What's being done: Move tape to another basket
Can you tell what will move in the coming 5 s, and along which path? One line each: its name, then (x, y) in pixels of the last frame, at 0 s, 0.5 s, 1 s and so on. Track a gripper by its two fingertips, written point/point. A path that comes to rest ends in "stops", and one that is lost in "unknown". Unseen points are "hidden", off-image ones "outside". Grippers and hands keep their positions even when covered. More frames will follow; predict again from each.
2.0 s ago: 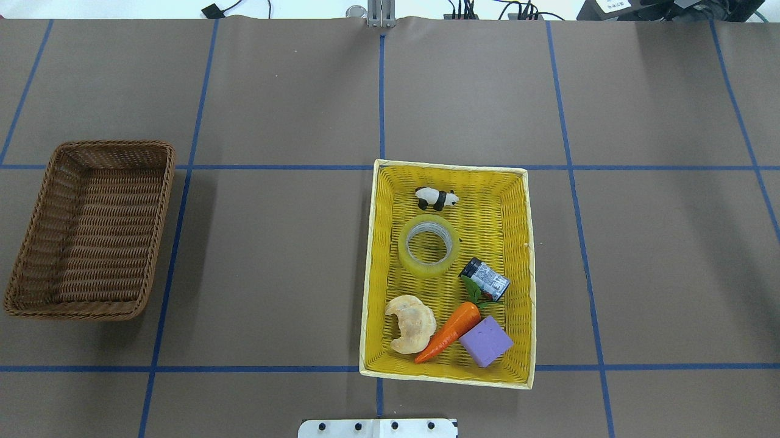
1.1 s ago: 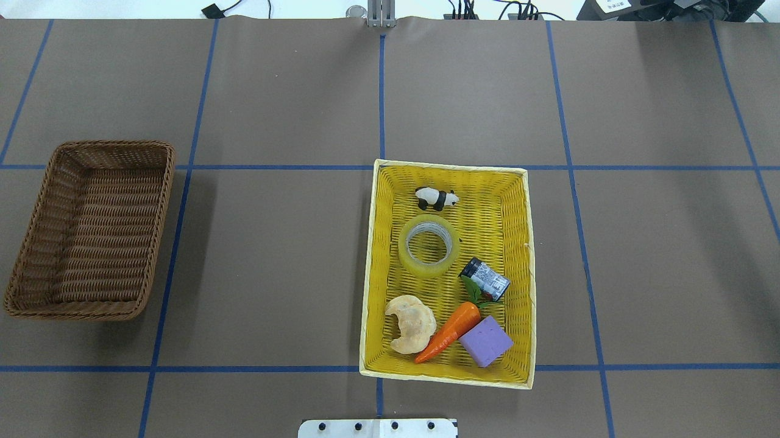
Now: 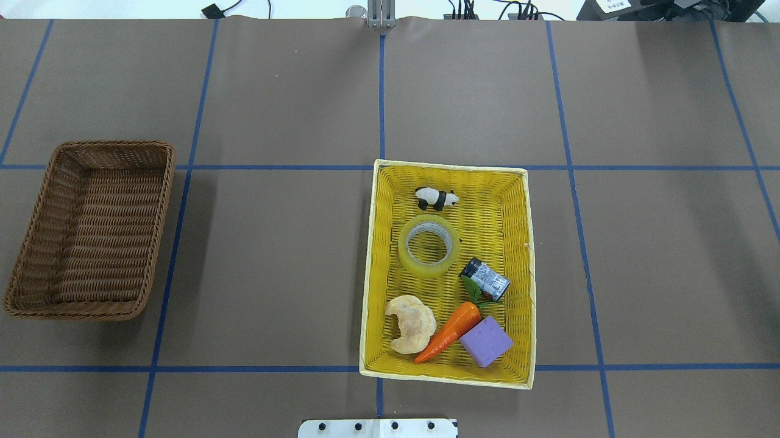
roll of yellowish tape: (429, 246) (429, 246) (429, 246) (429, 246) (429, 246) (429, 246) (429, 246) (429, 246) (429, 246) (418, 233) (405, 219)
robot's right gripper: outside outside (773, 172)/outside (621, 156)/(663, 147) (508, 187)/(552, 175) (448, 209)/(490, 197) (439, 227)/(479, 214) (438, 237)/(475, 225) (436, 245)/(470, 232) (445, 246)/(456, 242) (437, 233)/(447, 230)

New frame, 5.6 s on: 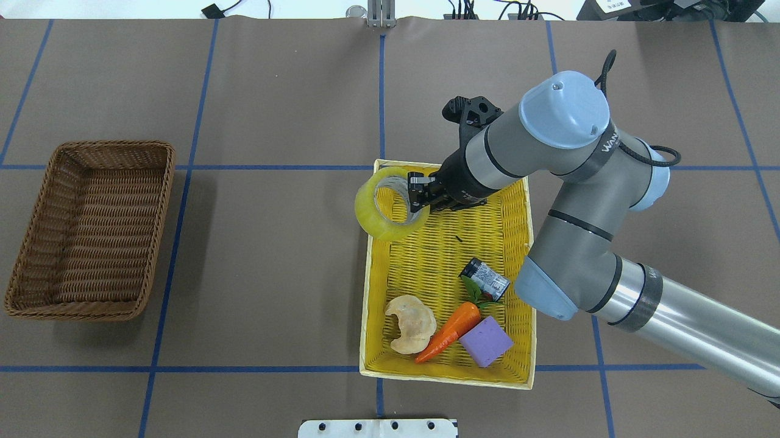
roll of yellowish tape: (391, 203) (374, 192) (357, 181) (340, 170) (334, 166) (331, 168) (326, 183) (310, 202) (302, 213) (302, 221) (294, 230)
robot's left gripper: outside (52, 134)/(81, 138) (139, 130)/(170, 122) (189, 137)/(213, 124) (221, 152)/(232, 112) (263, 170)/(252, 117) (270, 171)/(253, 114) (277, 181)/(260, 124) (283, 213)/(268, 155) (286, 213)/(269, 152) (288, 208)/(272, 153)
robot's right gripper: (413, 209)/(423, 211) (391, 195)/(401, 199) (369, 188)/(378, 193) (358, 185)/(366, 191) (352, 180)/(359, 187) (343, 185)/(349, 193) (341, 200)/(345, 209) (318, 224)/(323, 233) (316, 231)/(320, 240) (317, 239)/(321, 248) (308, 251)/(312, 260)

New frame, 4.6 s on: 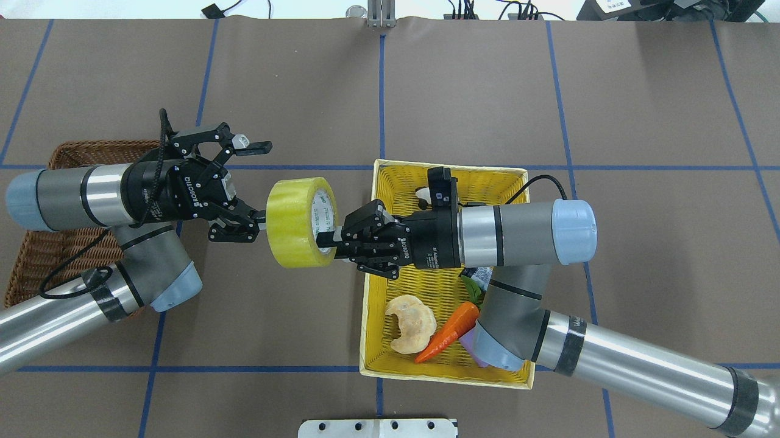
roll of yellowish tape: (302, 223) (294, 229) (292, 225) (279, 208) (255, 182) (218, 151) (142, 110) (81, 106) (72, 140) (81, 185) (87, 210)
robot's left gripper: (286, 212)/(269, 150) (288, 209)/(273, 154) (291, 198)/(283, 171) (286, 195)/(282, 180) (265, 186)/(260, 174) (221, 136)/(218, 127) (152, 103)/(155, 98) (96, 90)/(104, 86) (87, 144)/(98, 142) (109, 196)/(120, 195) (110, 205)/(121, 204)
robot's right gripper: (315, 241)/(320, 251) (306, 252)/(311, 261) (304, 248)/(310, 262) (314, 212)/(329, 255) (377, 181)/(389, 220) (479, 153)/(493, 173) (595, 153)/(617, 156) (675, 143)/(707, 135) (730, 144)/(767, 130) (742, 156)/(779, 144) (741, 160)/(779, 147)

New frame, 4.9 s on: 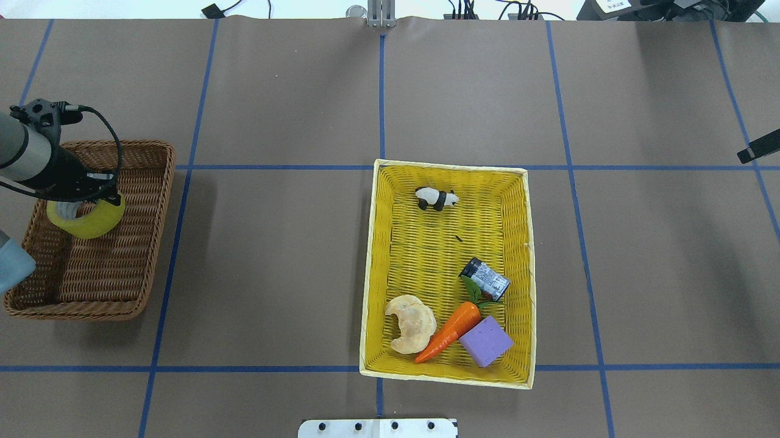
robot's left gripper: (110, 203)/(121, 202) (113, 210)/(123, 209) (113, 209)/(129, 207) (100, 192)/(133, 190) (6, 163)/(52, 173) outside outside outside outside outside outside
robot's right gripper: (741, 159)/(779, 146) (740, 161)/(778, 148) (738, 160)/(776, 148) (744, 154)/outside outside outside outside outside outside outside outside

